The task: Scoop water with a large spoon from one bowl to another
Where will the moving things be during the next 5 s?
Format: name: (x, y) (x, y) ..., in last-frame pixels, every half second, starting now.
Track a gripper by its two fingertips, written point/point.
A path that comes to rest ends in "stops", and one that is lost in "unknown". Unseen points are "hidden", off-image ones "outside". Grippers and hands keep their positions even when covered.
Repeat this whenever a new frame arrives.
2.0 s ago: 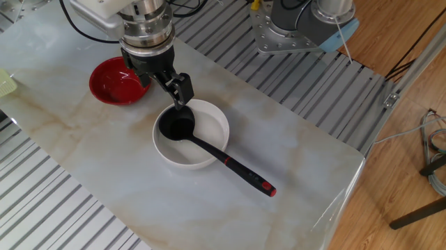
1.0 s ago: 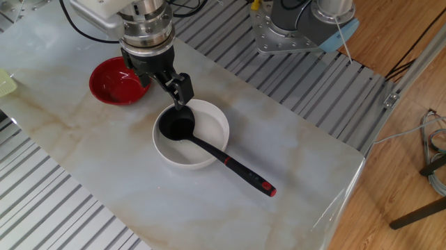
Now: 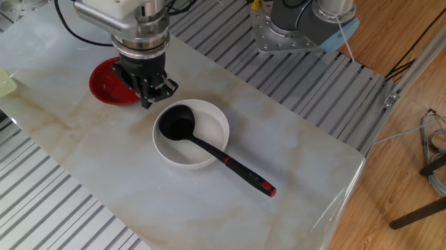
gripper: (148, 105)/(147, 105) (144, 104)/(144, 103) (149, 109)/(149, 109) (159, 107)/(144, 106) (163, 108)/(149, 108) (180, 122)/(163, 124) (192, 124)/(169, 127) (213, 136)/(191, 140) (225, 139)/(203, 144) (233, 146)/(212, 152) (234, 145)/(212, 152)

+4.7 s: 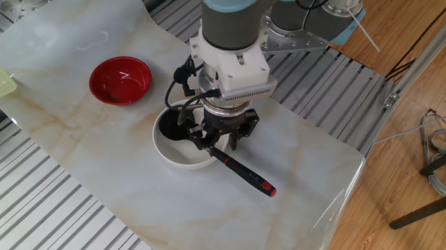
gripper: (234, 146)/(212, 152) (234, 145)/(212, 152) (233, 146)/(211, 153) (233, 144)/(212, 152) (236, 149)/(215, 157) (240, 153)/(218, 161) (246, 157)/(225, 165) (247, 160)/(226, 168) (247, 163)/(228, 173) (250, 164)/(231, 175) (250, 164)/(232, 175)

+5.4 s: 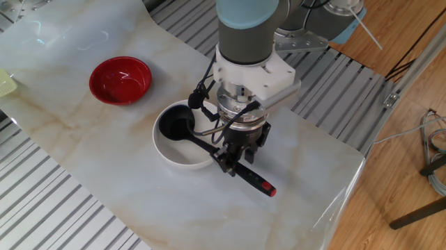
black ladle with red-tipped handle: (215, 149) (215, 149) (216, 149) (218, 148) (221, 150) (224, 152) (227, 154) stops
gripper: (251, 161)/(233, 173) (251, 160)/(235, 172) (248, 164)/(238, 172) (244, 168)/(244, 169) (249, 171)/(248, 172) (252, 174)/(252, 174) (255, 175)/(255, 175) (256, 173)/(255, 173) (255, 170)/(255, 170) stops

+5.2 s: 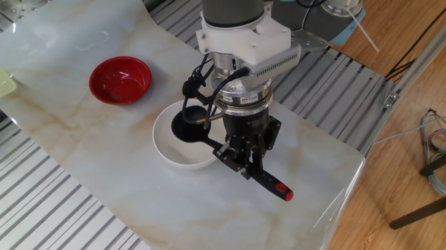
black ladle with red-tipped handle: (229, 152) (229, 153) (230, 154) (230, 155) (228, 153) (226, 151) (225, 149) (225, 150) (224, 150) (222, 148) (221, 146)
gripper: (254, 170)/(254, 171) (256, 172)/(255, 172) (256, 173)/(255, 173) (256, 173)/(256, 173) (255, 172)/(254, 173) (252, 169)/(252, 169) (250, 168)/(249, 168) (250, 169)/(249, 169) (249, 170)/(249, 170) (247, 167)/(246, 167) (245, 164)/(244, 165)

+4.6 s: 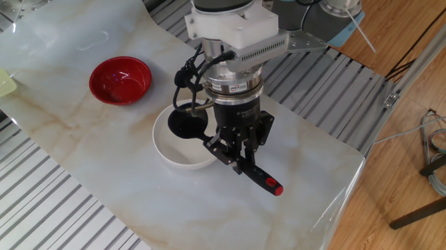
black ladle with red-tipped handle: (222, 147) (221, 146) (219, 144) (217, 141) (214, 137) (212, 133) (207, 128) (205, 127) (206, 127) (202, 123) (198, 118)
gripper: (247, 166)/(246, 167) (245, 164)/(244, 165) (244, 164)/(243, 164) (241, 159)/(240, 160) (239, 158)/(239, 159) (237, 154)/(236, 154) (232, 147)/(231, 147) (228, 146)/(228, 146) (229, 145)/(229, 146) (224, 139)/(223, 139) (220, 135)/(220, 135)

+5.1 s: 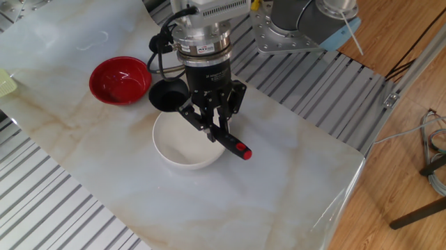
black ladle with red-tipped handle: (197, 117) (195, 116) (190, 111) (189, 110) (187, 110) (185, 109) (183, 108) (181, 107) (176, 103) (172, 99) (170, 98)
gripper: (220, 135)/(219, 135) (217, 133)/(217, 134) (212, 128)/(212, 128) (211, 128)/(211, 128) (210, 129)/(210, 129) (209, 129)/(209, 129) (203, 124)/(203, 124) (203, 124)/(202, 124) (200, 121)/(200, 122) (194, 115)/(193, 115) (191, 114)/(190, 114)

